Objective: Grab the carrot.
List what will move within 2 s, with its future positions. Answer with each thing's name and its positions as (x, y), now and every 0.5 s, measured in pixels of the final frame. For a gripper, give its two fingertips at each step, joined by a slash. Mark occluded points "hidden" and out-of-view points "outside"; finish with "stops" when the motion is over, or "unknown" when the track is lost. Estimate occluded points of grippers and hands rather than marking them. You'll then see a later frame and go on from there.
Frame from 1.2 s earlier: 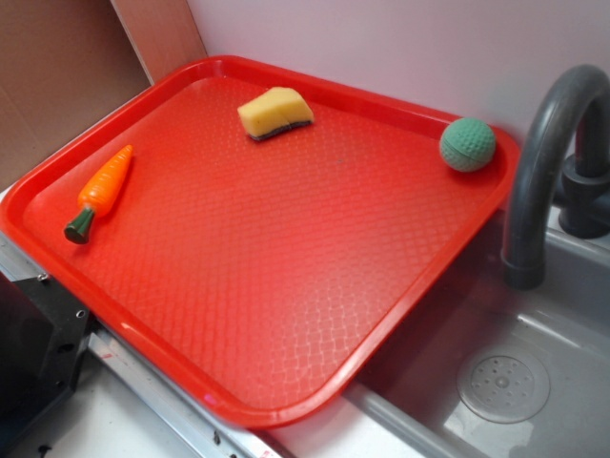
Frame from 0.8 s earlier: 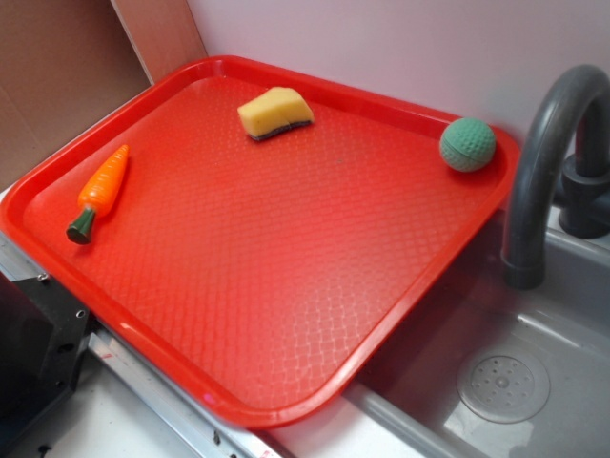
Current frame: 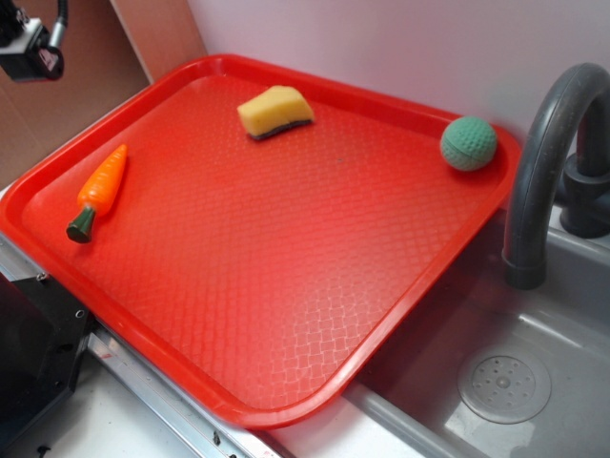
orange toy carrot: (100, 192) (102, 191) (109, 187) (99, 180) (77, 169)
robot's right gripper: outside/(38, 73) (27, 145)/(96, 146) (72, 191)/(134, 191) (110, 195)/(156, 195) (80, 156)/(121, 165)

